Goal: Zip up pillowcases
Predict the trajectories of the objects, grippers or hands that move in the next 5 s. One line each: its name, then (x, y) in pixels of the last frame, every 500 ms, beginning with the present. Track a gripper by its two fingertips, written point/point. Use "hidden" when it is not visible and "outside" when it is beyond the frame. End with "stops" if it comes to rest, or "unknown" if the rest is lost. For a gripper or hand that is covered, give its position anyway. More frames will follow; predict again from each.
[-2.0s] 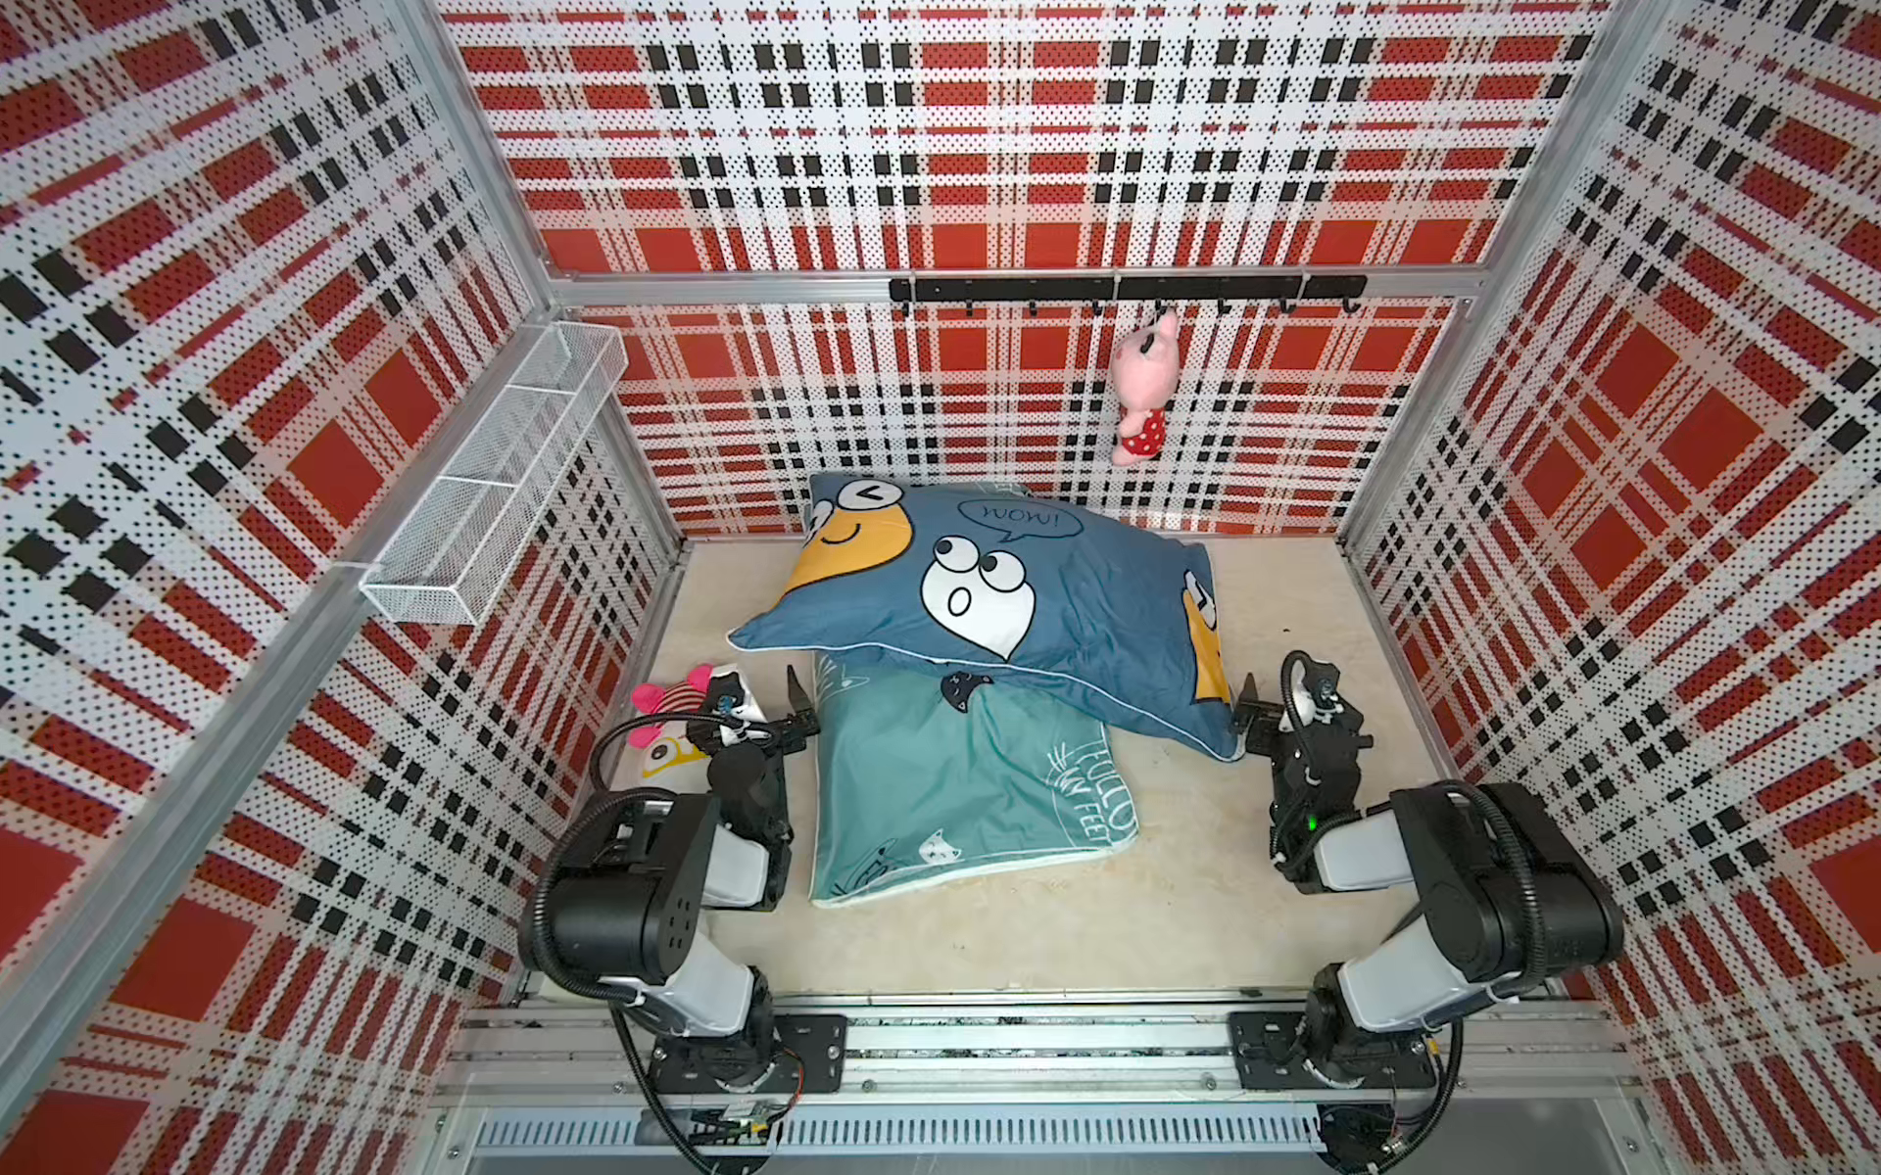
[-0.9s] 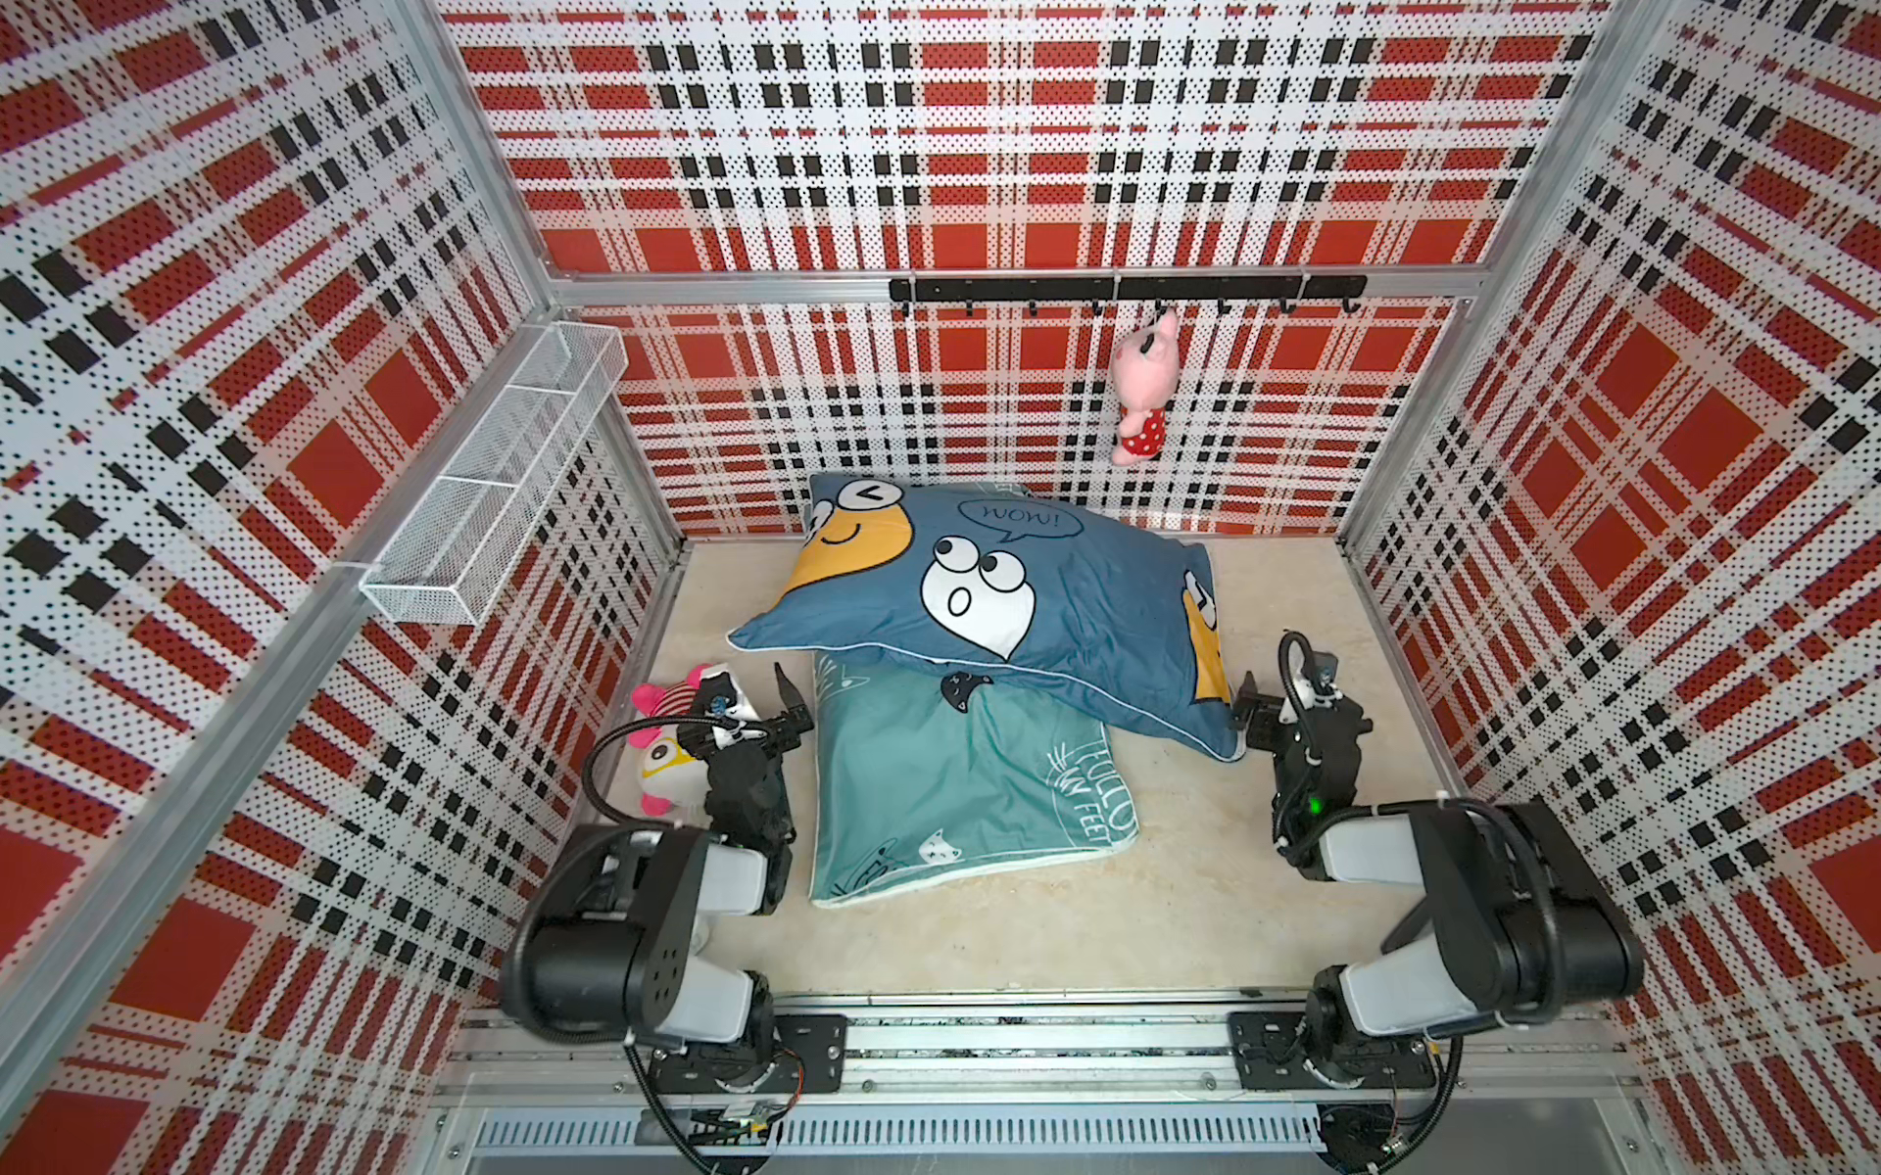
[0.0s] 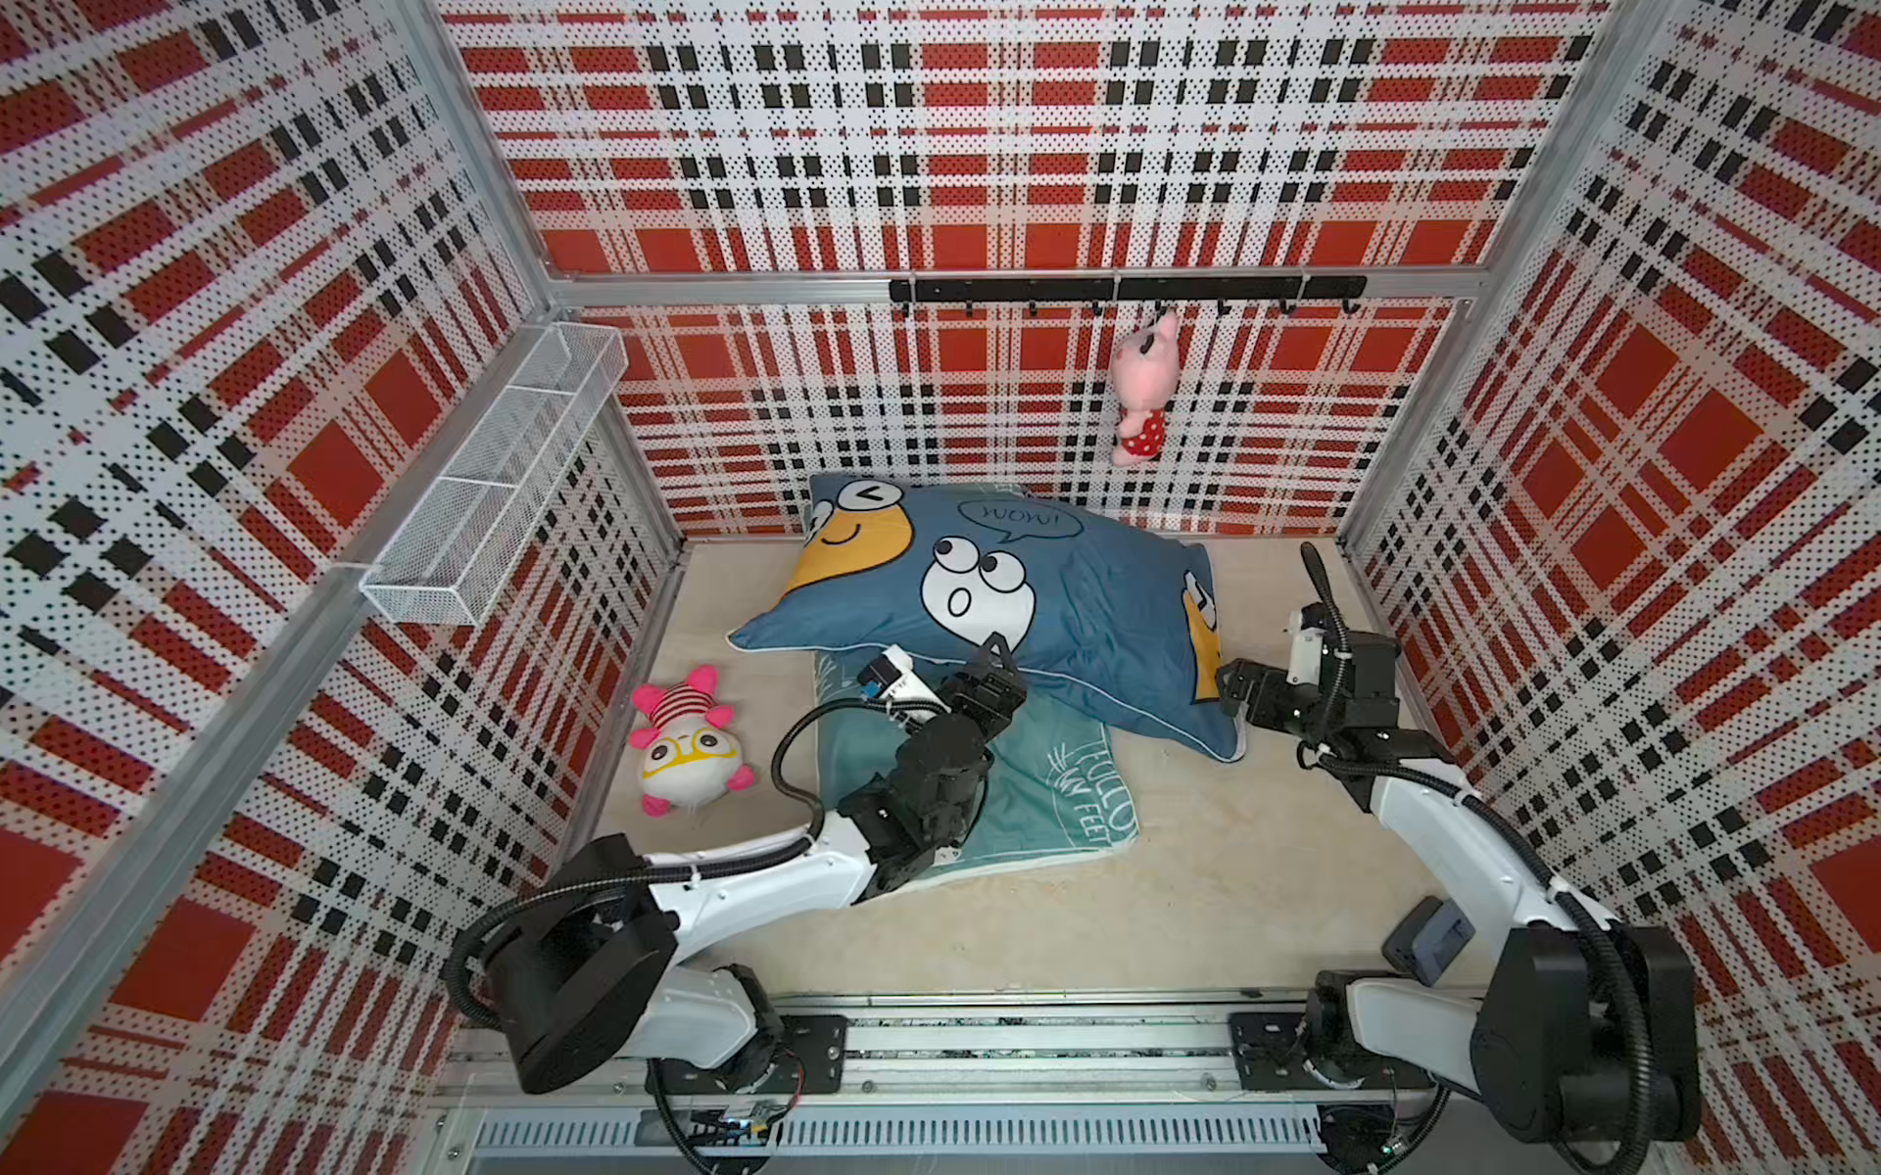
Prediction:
blue cartoon pillow: (1008, 596) (1009, 596) (1013, 594) (1006, 602) (993, 622) (991, 626) (1000, 623) (1057, 635) (1188, 688) (1193, 688) (1167, 673)
teal cat-print pillow: (958, 705) (958, 705) (958, 705) (949, 708) (905, 708) stops
robot's left gripper: (956, 678)/(1000, 637) (997, 652)/(1030, 605) (1013, 628)/(1026, 605) (990, 651)/(992, 649) (928, 669)/(931, 667) (935, 674)/(938, 673) (960, 663)/(963, 662) (1028, 592)/(1031, 591) (1147, 597)/(1150, 597) (1125, 627)/(1128, 627) (1072, 616)/(1074, 616)
robot's right gripper: (1219, 672)/(1286, 688) (1224, 675)/(1293, 689) (1223, 680)/(1290, 693) (1211, 643)/(1263, 643) (1115, 572)/(1156, 550) (1059, 569)/(1096, 552) (1042, 588)/(1053, 581) (1100, 562)/(1103, 561) (1244, 638)/(1247, 639) (1230, 642)/(1233, 643) (1172, 636)/(1174, 637)

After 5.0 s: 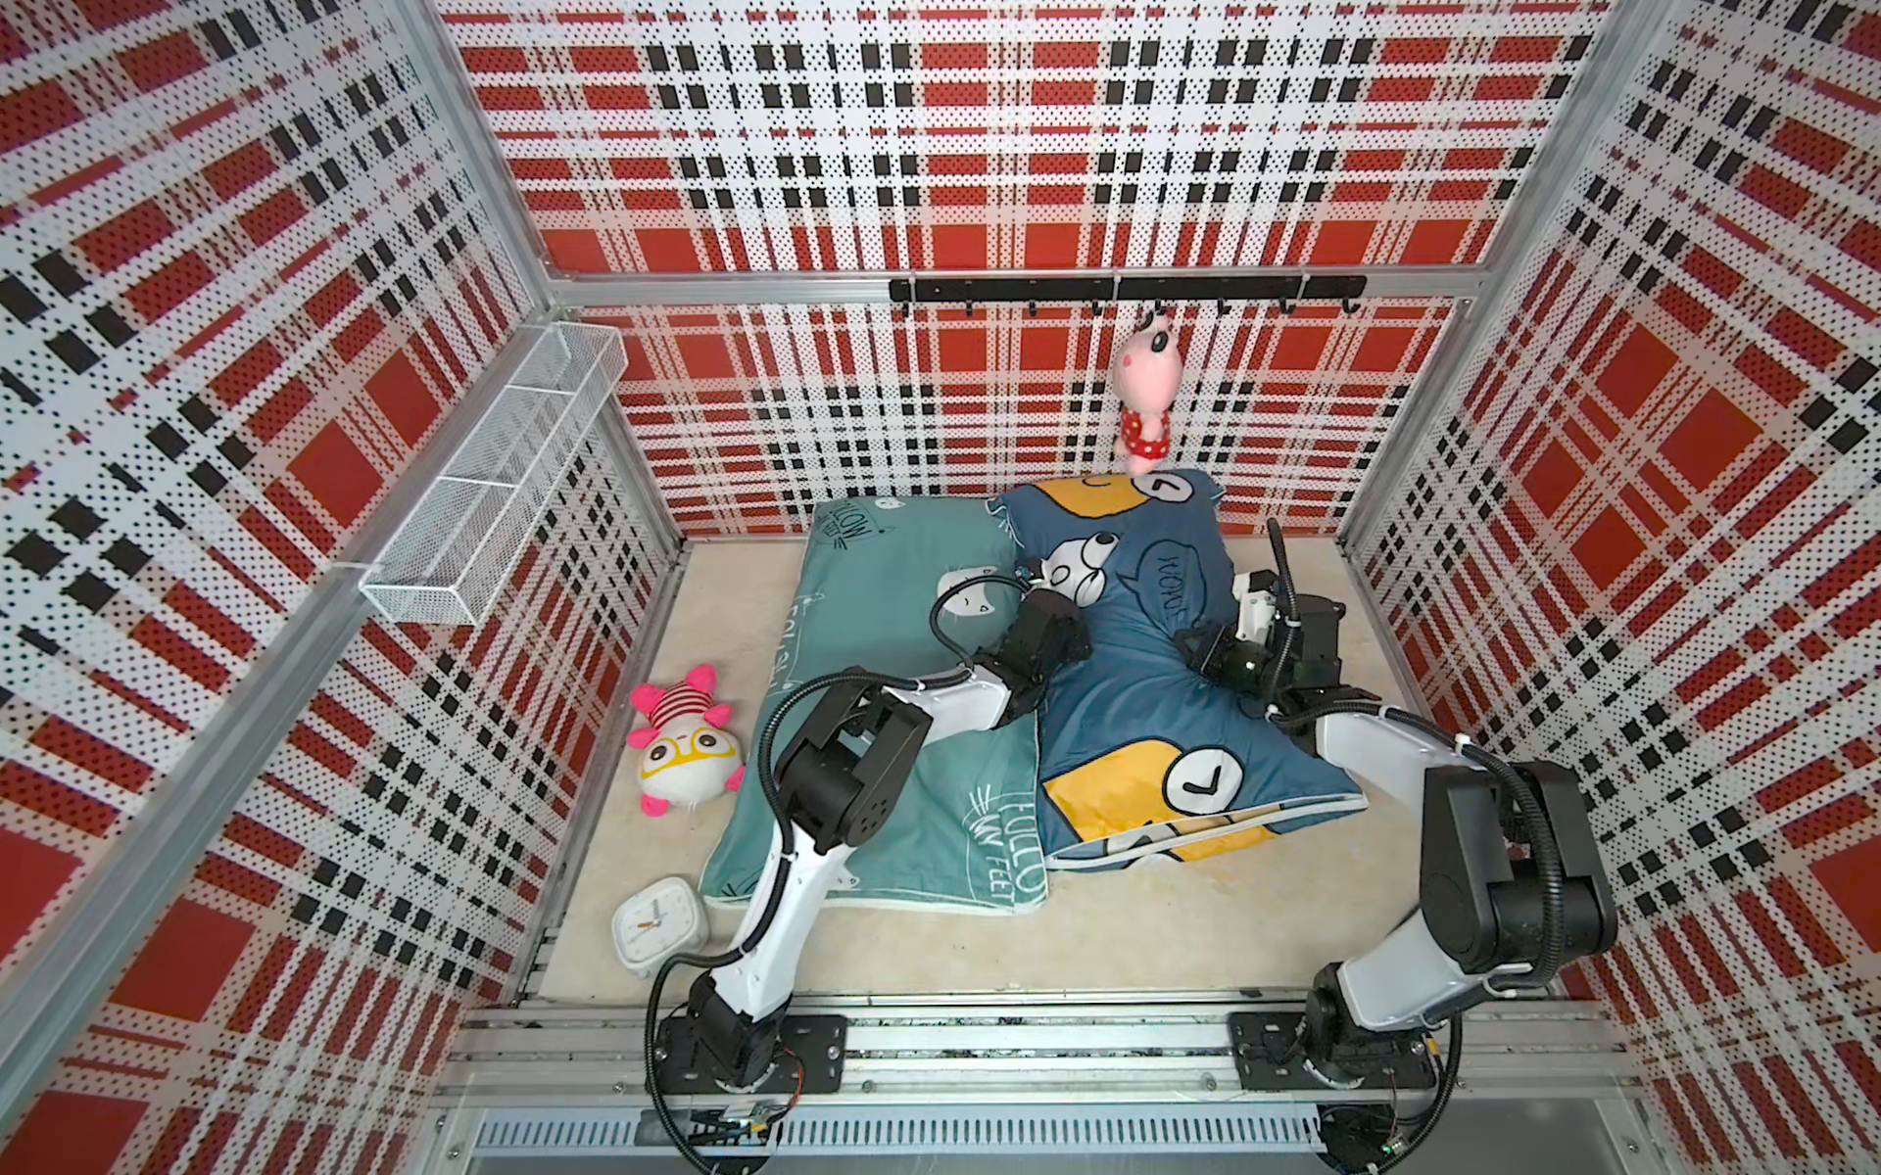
robot's left gripper: (1072, 616)/(1074, 616) (1074, 603)/(1086, 601) (1076, 640)/(1133, 637) (1049, 733)/(1097, 730) (1063, 781)/(1099, 776) (1067, 827)/(1088, 814) (1064, 851)/(1089, 825) (1065, 847)/(1082, 826) (1076, 821)/(1078, 817) (1091, 809)/(1092, 807) (1109, 826)/(1110, 825)
robot's right gripper: (1172, 636)/(1174, 637) (1182, 623)/(1193, 630) (1177, 661)/(1232, 673) (1091, 756)/(1129, 760) (1138, 724)/(1160, 732) (1142, 722)/(1161, 729) (1144, 721)/(1163, 729) (1146, 720)/(1165, 728) (1141, 721)/(1167, 730) (1159, 777)/(1182, 783) (1134, 840)/(1143, 843)

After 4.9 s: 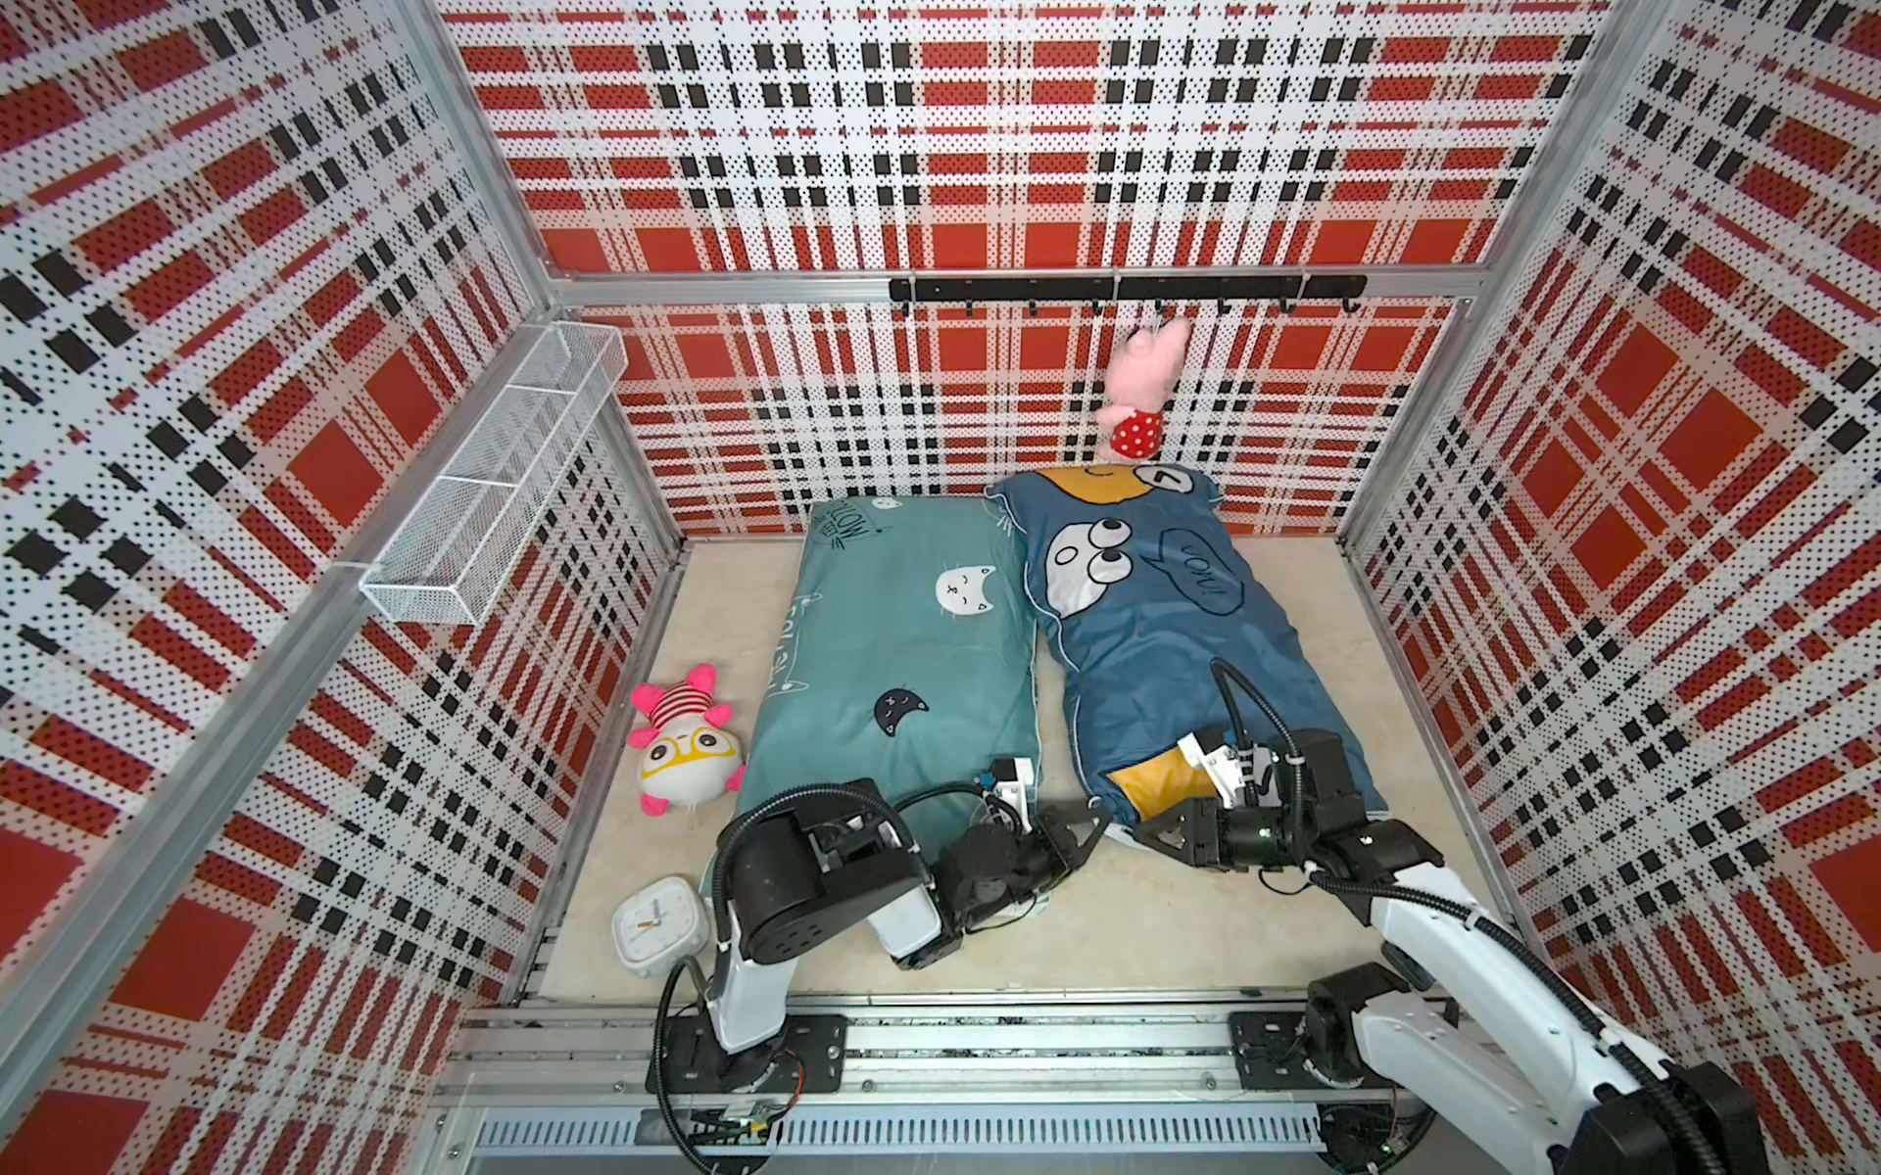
robot's left gripper: (1108, 820)/(1110, 819) (1106, 827)/(1108, 826) (1107, 831)/(1108, 829) (1108, 831)/(1110, 829) (1112, 830)/(1113, 829) (1114, 831)/(1115, 829) (1113, 830)/(1114, 828) (1106, 822)/(1107, 821) (1098, 815)/(1099, 813) (1076, 808)/(1078, 807) (1044, 789)/(1046, 787)
robot's right gripper: (1136, 833)/(1145, 836) (1129, 839)/(1135, 842) (1124, 833)/(1130, 837) (1123, 840)/(1129, 845) (1120, 841)/(1125, 845) (1122, 840)/(1124, 842) (1124, 842)/(1125, 843) (1133, 836)/(1134, 836) (1156, 829)/(1158, 830) (1185, 830)/(1187, 830) (1217, 817)/(1220, 818)

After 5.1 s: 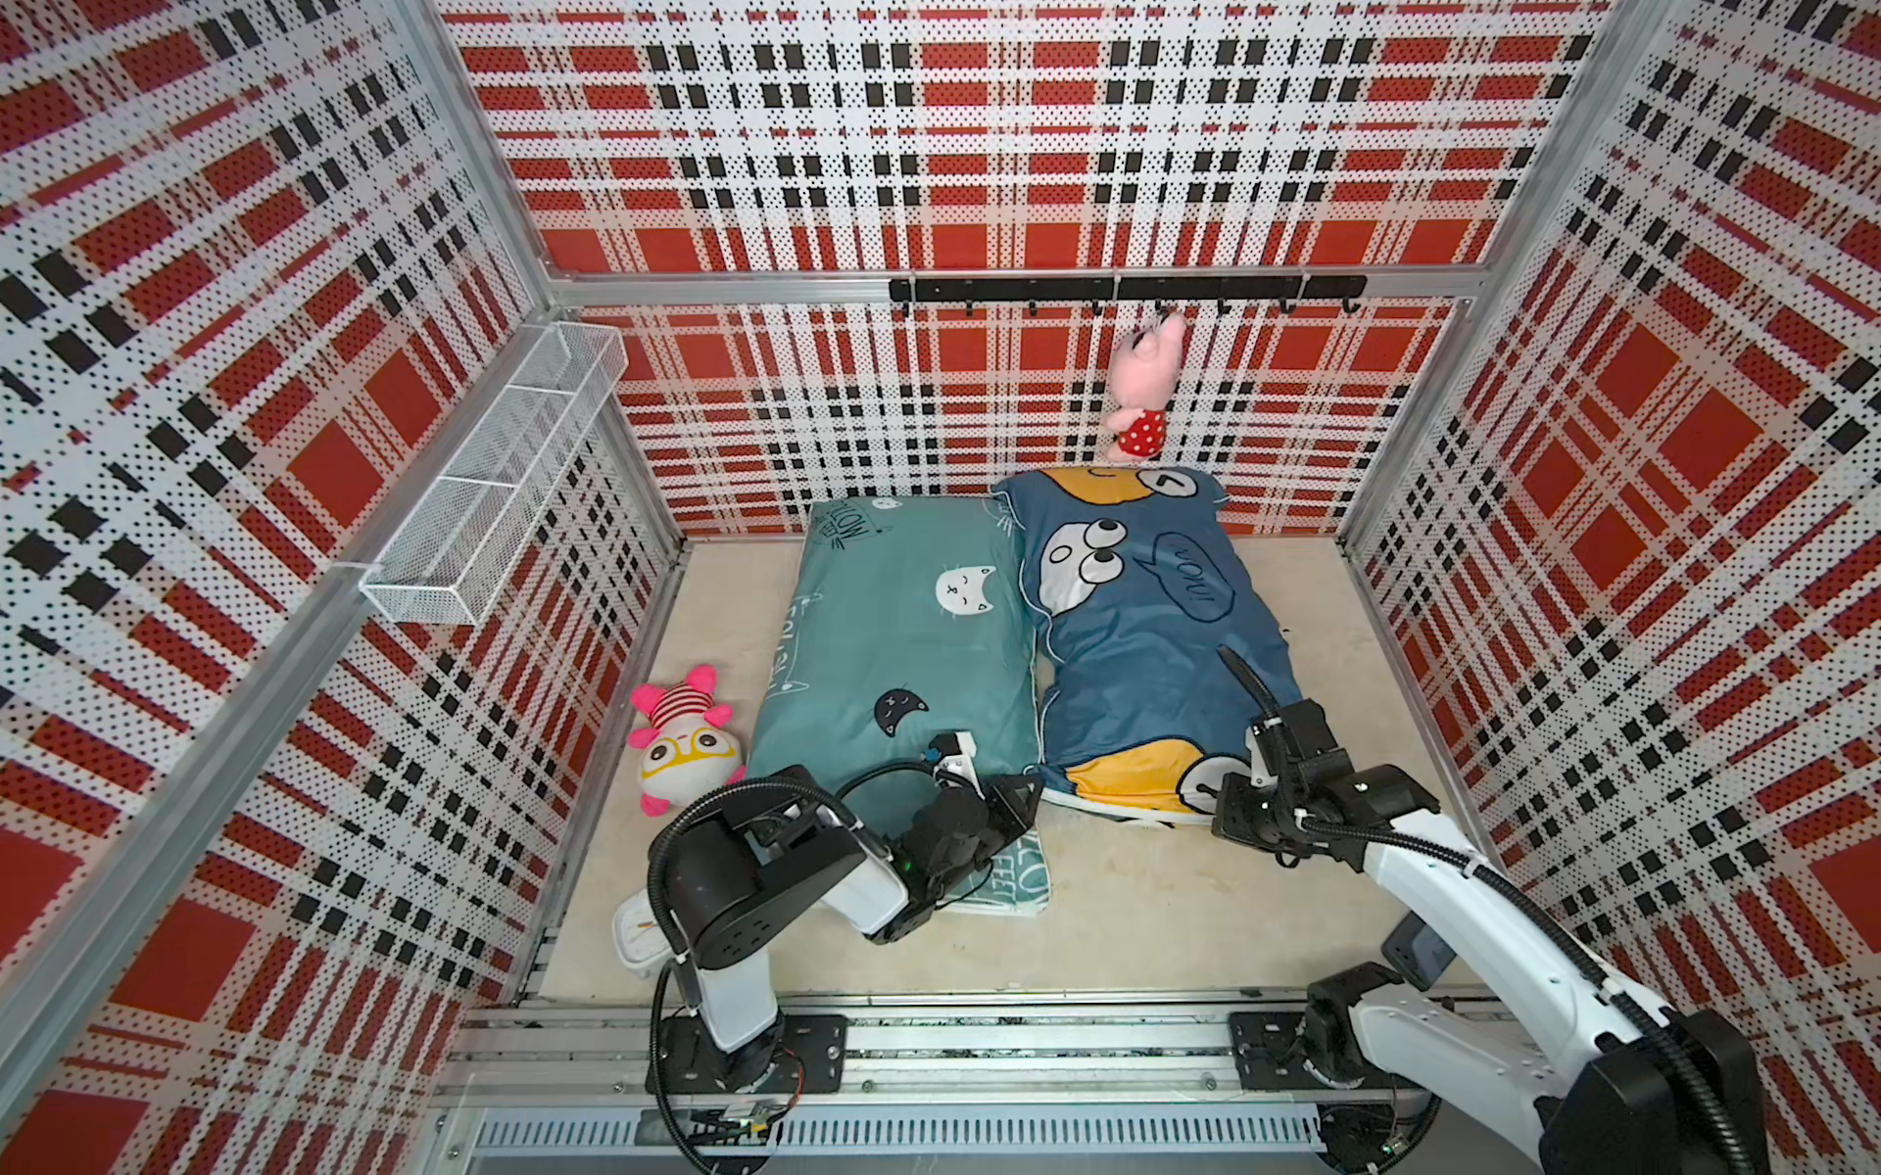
blue cartoon pillow: (1155, 652) (1146, 649) (1146, 649) (1146, 649) (1146, 657) (1143, 658) (1160, 659) (1194, 662) stops
robot's left gripper: (1037, 781)/(1039, 780) (1011, 747)/(1012, 746) (997, 752)/(999, 751) (991, 751)/(993, 750) (988, 756)/(1016, 738) (929, 764)/(967, 747) (945, 819)/(983, 808) (971, 834)/(998, 825) (963, 818)/(983, 807) (943, 806)/(962, 792) (949, 806)/(967, 793)
robot's right gripper: (1225, 818)/(1227, 818) (1263, 823)/(1266, 825) (1296, 833)/(1299, 835) (1310, 835)/(1313, 837) (1225, 717)/(1292, 745) (1000, 715)/(1037, 715) (1030, 754)/(1055, 754) (1096, 777)/(1126, 778) (1038, 856)/(1076, 852) (993, 860)/(1029, 856) (1004, 900)/(1035, 900)

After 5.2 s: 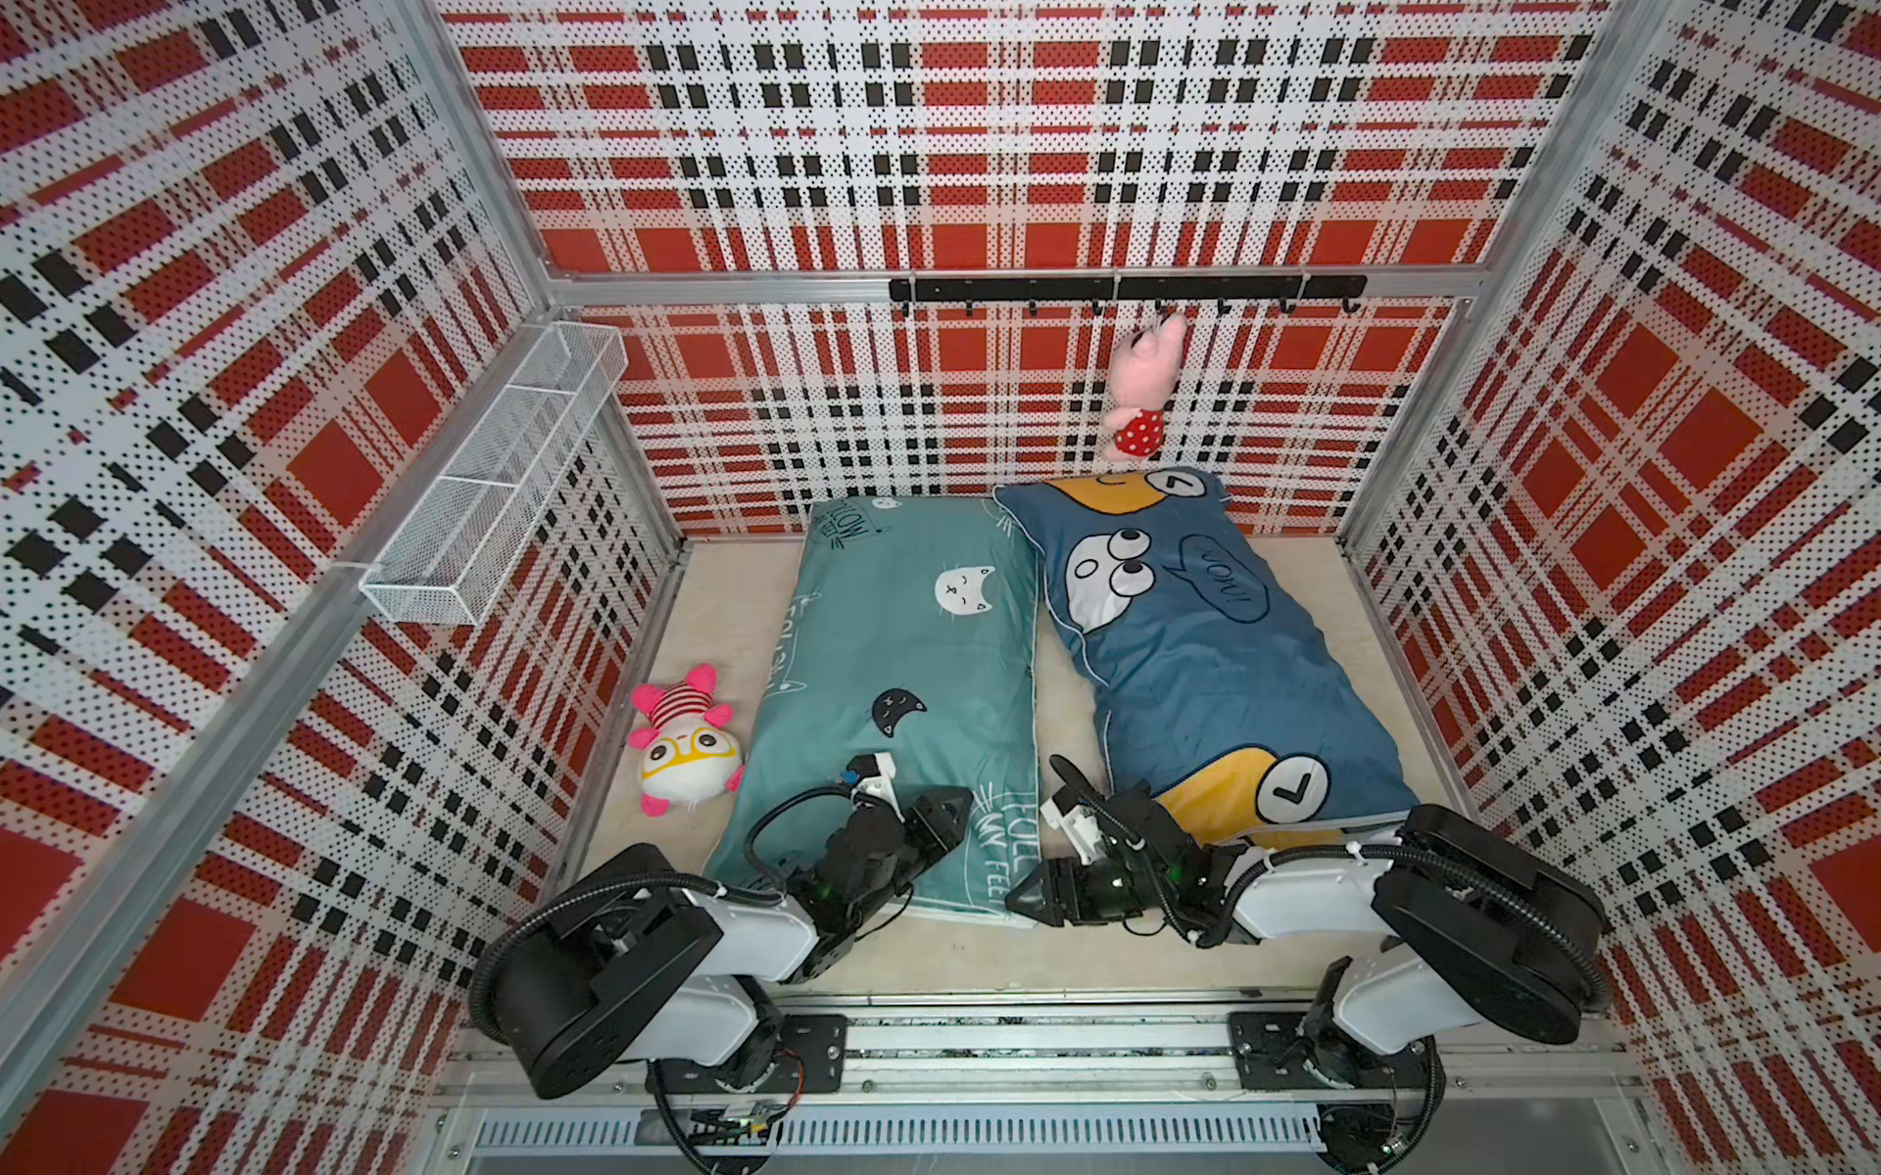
robot's left gripper: (953, 809)/(971, 795) (965, 818)/(984, 804) (982, 835)/(1005, 826) (997, 878)/(1020, 869) (999, 889)/(1020, 879) (1001, 890)/(1020, 880) (995, 893)/(1016, 882) (992, 893)/(1008, 882) (988, 885)/(1000, 876) stops
robot's right gripper: (1006, 906)/(1033, 907) (1019, 915)/(1028, 916) (1022, 906)/(1025, 907) (1026, 887)/(1028, 888) (1027, 883)/(1029, 884) (1014, 877)/(1016, 879) stops

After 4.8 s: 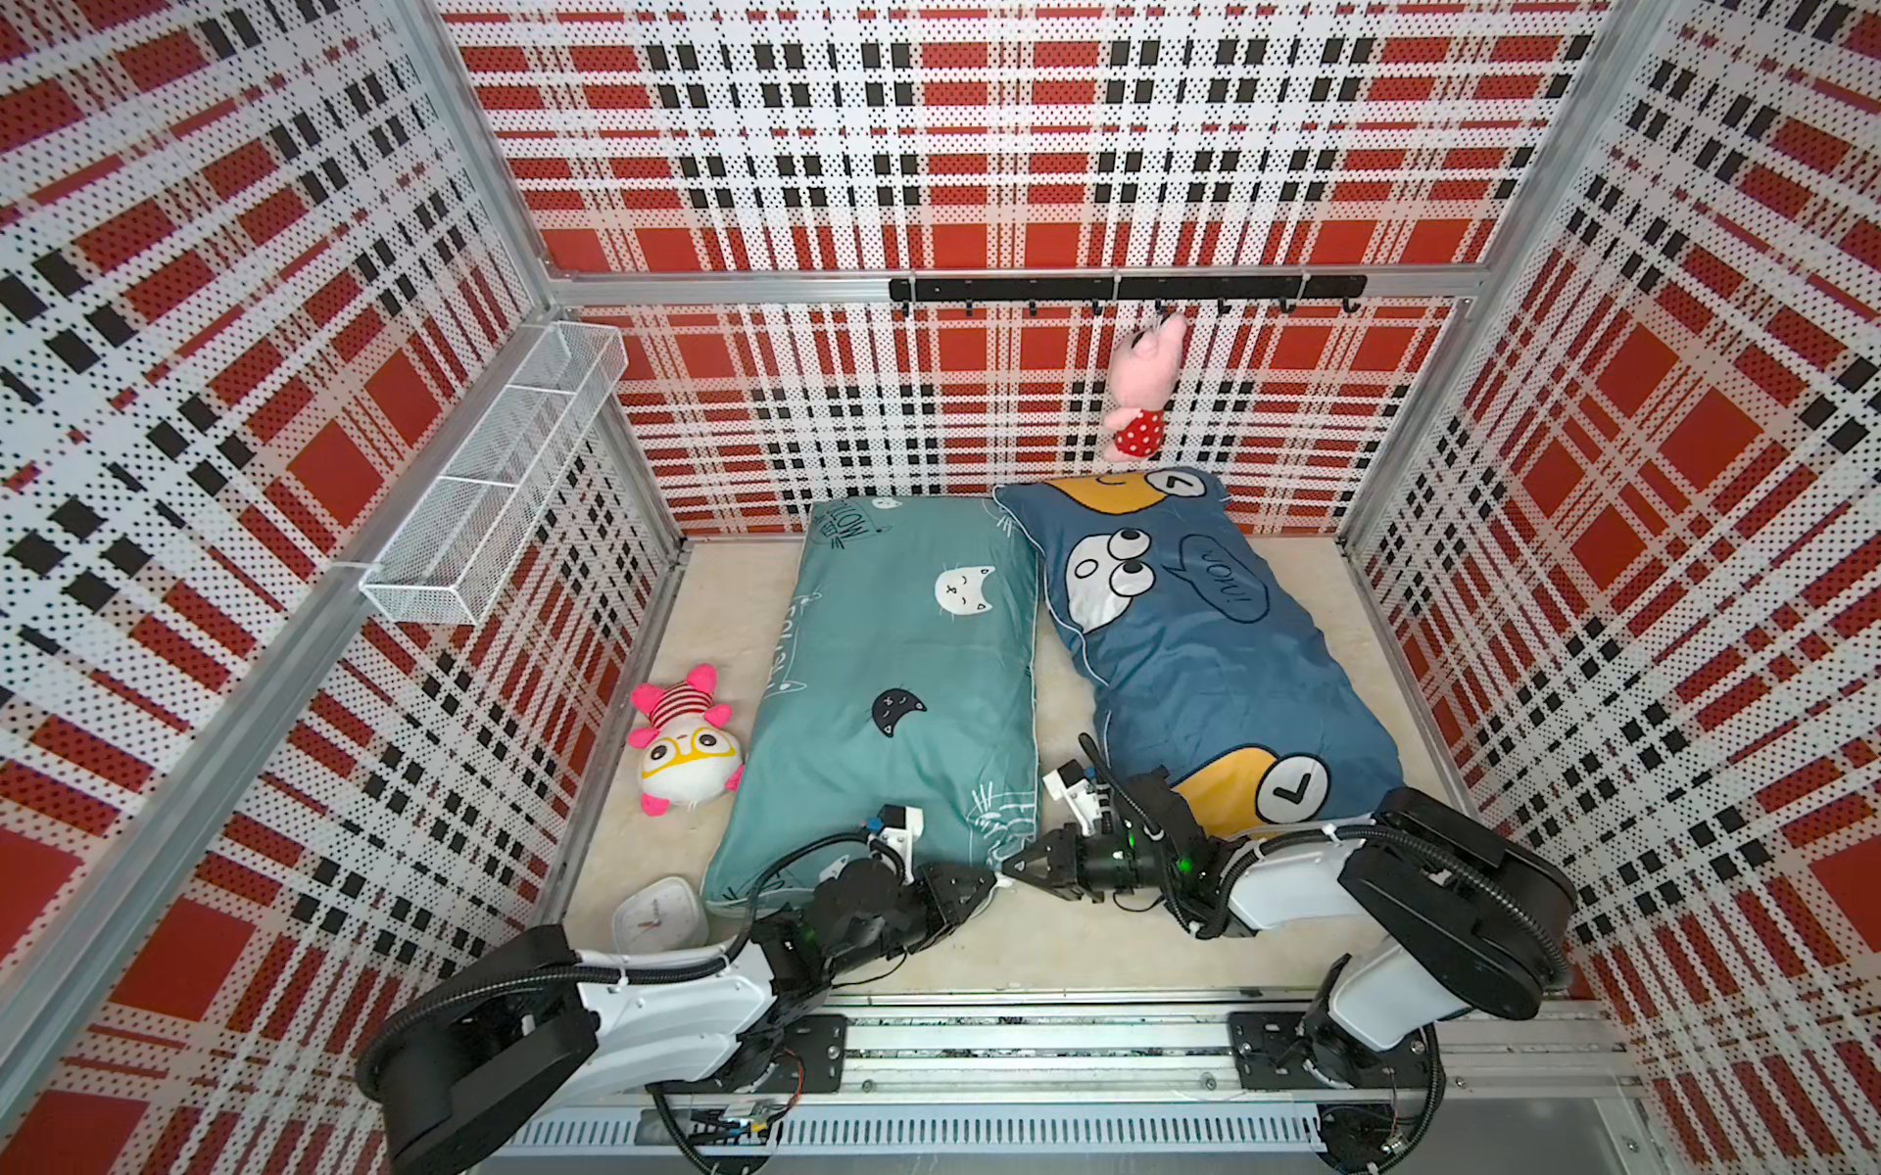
teal cat-print pillow: (896, 705) (896, 705) (896, 705) (896, 705) (896, 702) (897, 699) (900, 693) (905, 687) (915, 683) (928, 679) (938, 676)
robot's left gripper: (987, 885)/(994, 879) (986, 884)/(993, 878) (985, 882)/(988, 880) (989, 881)/(990, 881) (982, 872)/(983, 871) (955, 864)/(956, 864) (926, 855)/(928, 855) (905, 854)/(907, 853) (895, 854)/(898, 853) (880, 857)/(883, 856) (871, 857)/(874, 856)
robot's right gripper: (1003, 872)/(1005, 873) (1005, 876)/(1007, 877) (1005, 877)/(1007, 878) (1009, 872)/(1011, 872) (1023, 858)/(1026, 858) (1037, 852)/(1040, 852) (1049, 820)/(1052, 820) (1068, 786)/(1071, 786) (1096, 761)/(1100, 761) (1123, 744)/(1126, 744) (1140, 715)/(1144, 716)

